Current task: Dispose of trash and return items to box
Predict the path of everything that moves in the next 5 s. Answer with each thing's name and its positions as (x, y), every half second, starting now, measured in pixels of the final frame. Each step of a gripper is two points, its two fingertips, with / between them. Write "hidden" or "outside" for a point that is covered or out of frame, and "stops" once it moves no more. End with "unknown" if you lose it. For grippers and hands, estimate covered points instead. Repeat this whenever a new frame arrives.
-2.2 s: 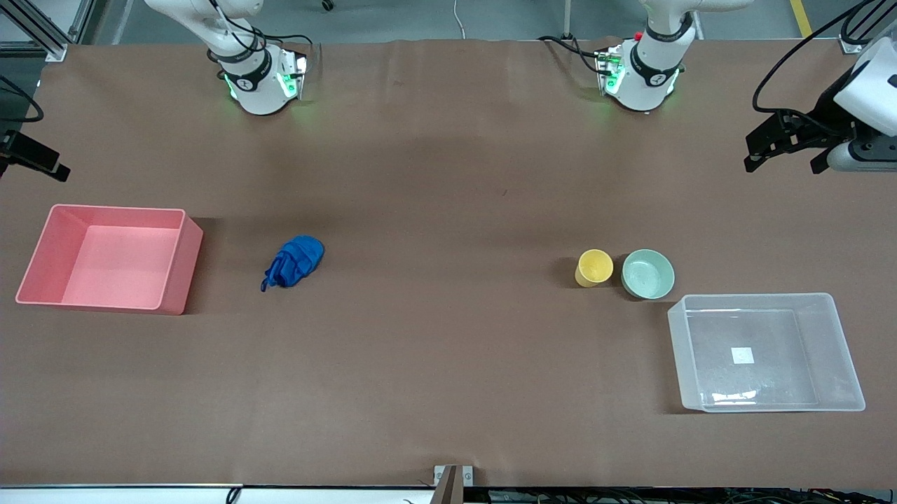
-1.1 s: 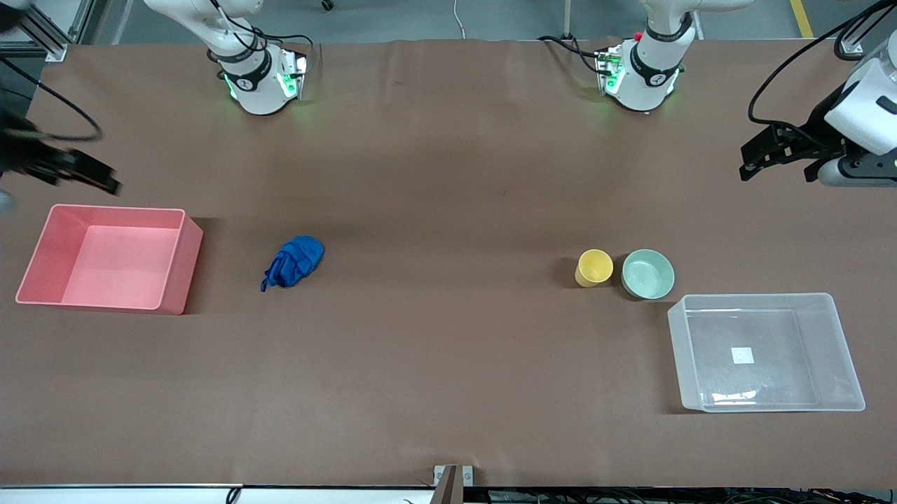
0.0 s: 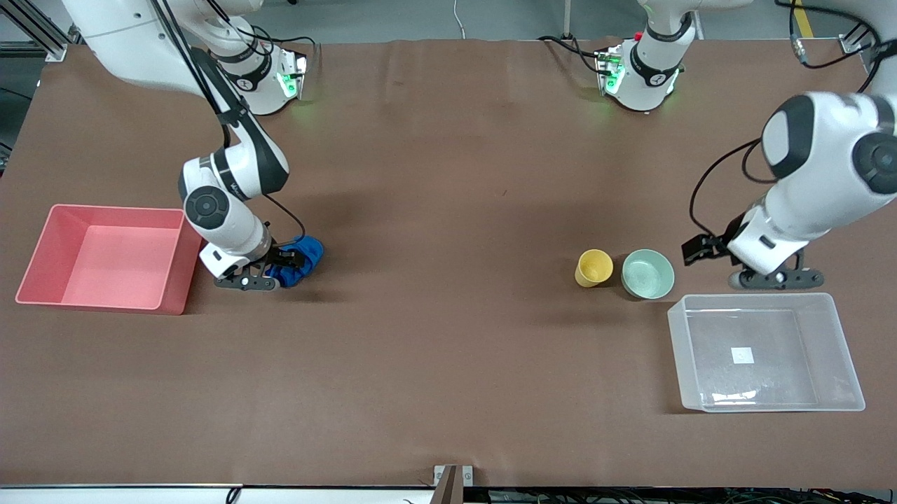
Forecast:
crumpled blue cloth: (294, 262) (294, 262) (277, 261) (200, 246) (119, 238) (127, 251) (140, 258) (147, 262) stops
green bowl: (648, 274) (648, 274) (647, 274) (644, 274) (649, 280) (679, 299) (709, 321) (736, 343) (727, 351) stops
robot's left gripper: (688, 261)/(731, 260) (657, 283)/(694, 283) (642, 280)/(674, 280) (653, 281)/(670, 281) (666, 284)/(668, 284) (703, 299)/(705, 299) (740, 340)/(742, 341) (759, 349)/(761, 349) (750, 354)/(753, 354) (753, 358)/(781, 361) (744, 330)/(793, 336)
robot's right gripper: (261, 266)/(296, 267) (280, 271)/(297, 271) (273, 271)/(280, 271) (188, 251)/(196, 251) (92, 243)/(99, 242) (109, 259)/(116, 258) (102, 264)/(135, 260) (68, 240)/(113, 243) (18, 172)/(72, 182) outside/(30, 163) outside/(37, 162)

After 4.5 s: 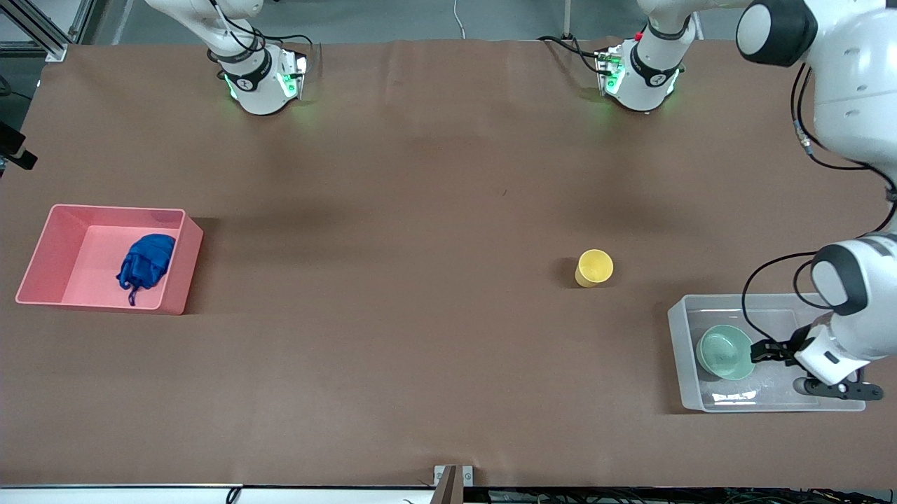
yellow cup: (593, 267) (593, 267) (593, 267) (593, 267) (593, 267) (594, 269) (601, 275) (638, 294) (710, 325) (741, 348) (742, 352)
robot's left gripper: (755, 359)/(784, 361) (739, 325)/(788, 331) (666, 254)/(709, 261) (623, 251)/(661, 257) (601, 266)/(637, 272) (596, 269)/(619, 273) (611, 279)/(612, 279) (652, 298)/(654, 298) (735, 333)/(736, 333) (756, 355)/(757, 355) (765, 354)/(766, 354)

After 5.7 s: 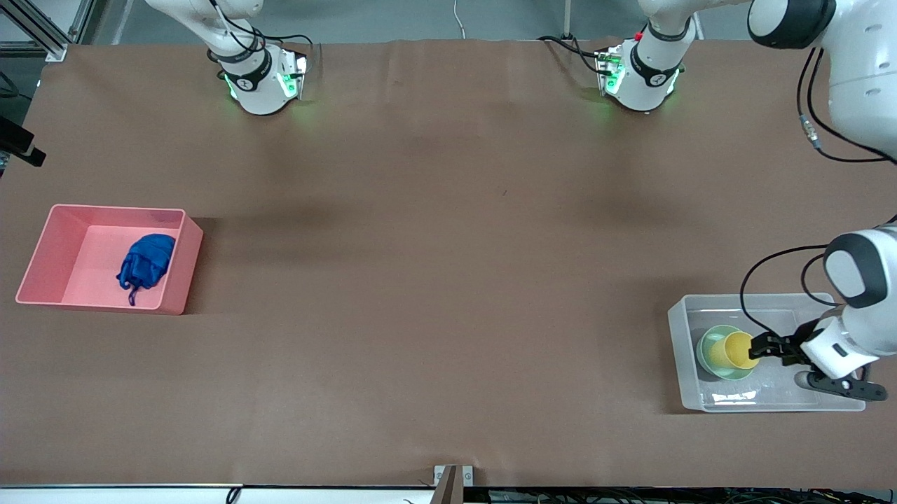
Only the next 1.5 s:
robot's left gripper: (753, 355)/(782, 361) (764, 316)/(817, 328) (780, 223)/(842, 236) (770, 172)/(835, 183)

